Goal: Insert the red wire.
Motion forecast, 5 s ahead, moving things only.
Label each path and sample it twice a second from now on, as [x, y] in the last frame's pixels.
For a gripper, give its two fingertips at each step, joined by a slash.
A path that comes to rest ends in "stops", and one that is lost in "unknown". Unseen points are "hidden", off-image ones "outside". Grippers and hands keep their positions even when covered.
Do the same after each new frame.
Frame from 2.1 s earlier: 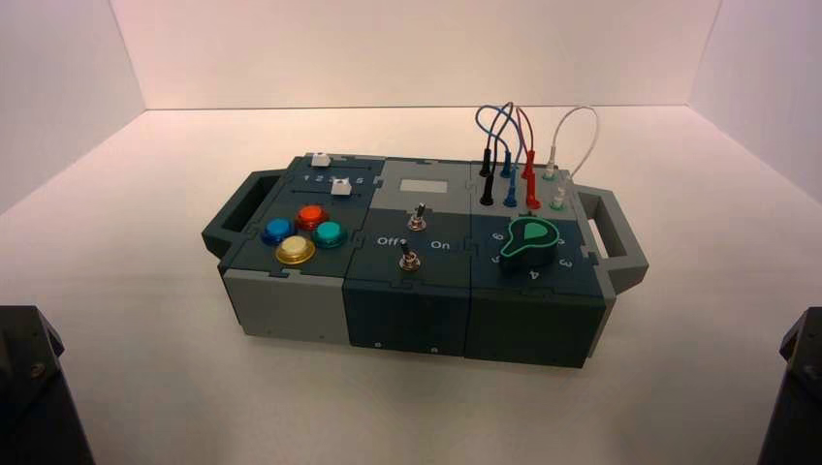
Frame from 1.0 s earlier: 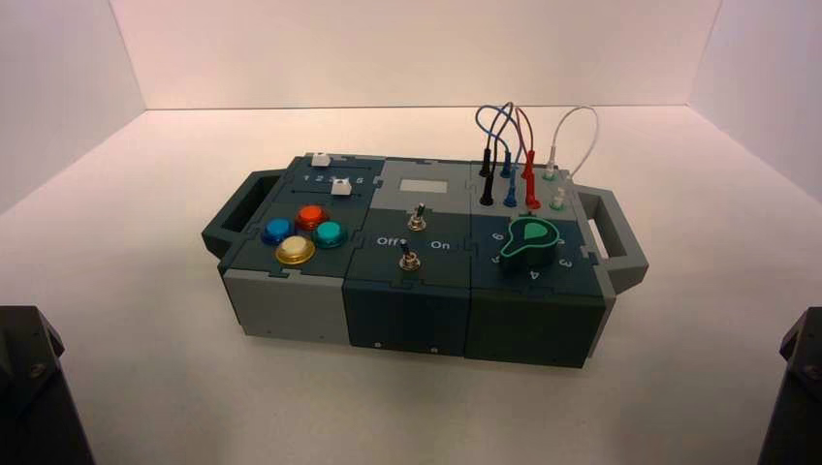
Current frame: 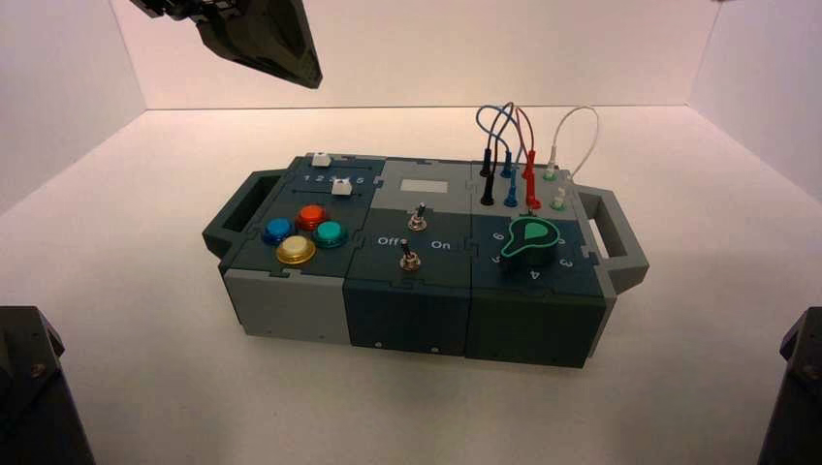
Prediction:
robot's left gripper: [308, 75]/[308, 75] [298, 95]/[298, 95] [322, 131]/[323, 131] [338, 134]/[338, 134] [339, 143]/[340, 143] stops
robot's right gripper: outside [715, 46]/[716, 46] [606, 87]/[653, 99] [562, 129]/[611, 129] [530, 167]/[587, 146] [511, 173]/[567, 151] [506, 185]/[561, 162] [497, 192]/[551, 167] [499, 195]/[551, 171] [506, 187]/[535, 173] [528, 182]/[532, 180]

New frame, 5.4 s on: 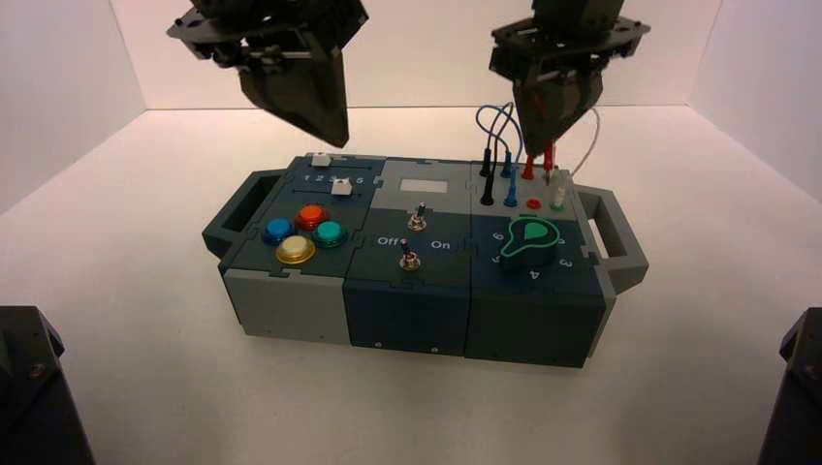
robot's left gripper: [338, 144]/[338, 144] [350, 122]/[350, 122] stops
robot's right gripper: [537, 156]/[541, 154] [536, 138]/[540, 136] [535, 148]/[539, 147] [532, 148]/[536, 147] [533, 153]/[537, 152] [529, 161]/[533, 160] stops

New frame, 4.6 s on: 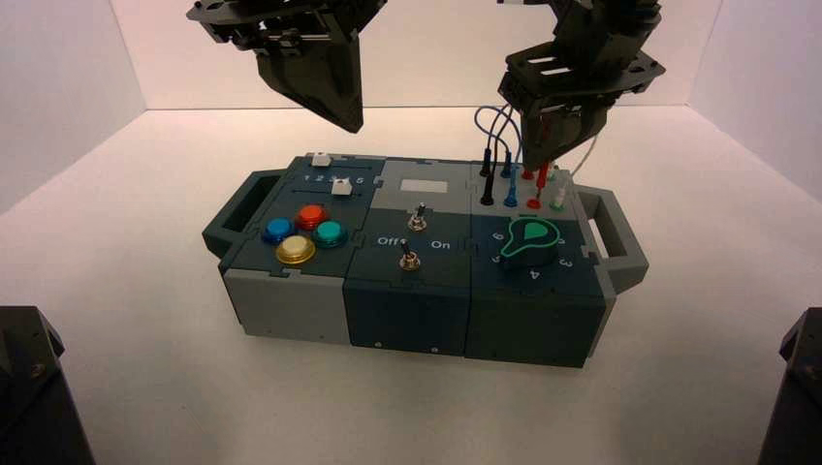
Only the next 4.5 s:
robot's right gripper: [531, 160]/[535, 158] [531, 161]/[535, 160] [533, 161]/[537, 160] [531, 159]/[535, 158] [528, 158]/[532, 157] [526, 166]/[530, 165] [526, 179]/[530, 178] [524, 187]/[528, 186] [521, 194]/[525, 193] [505, 196]/[549, 183]

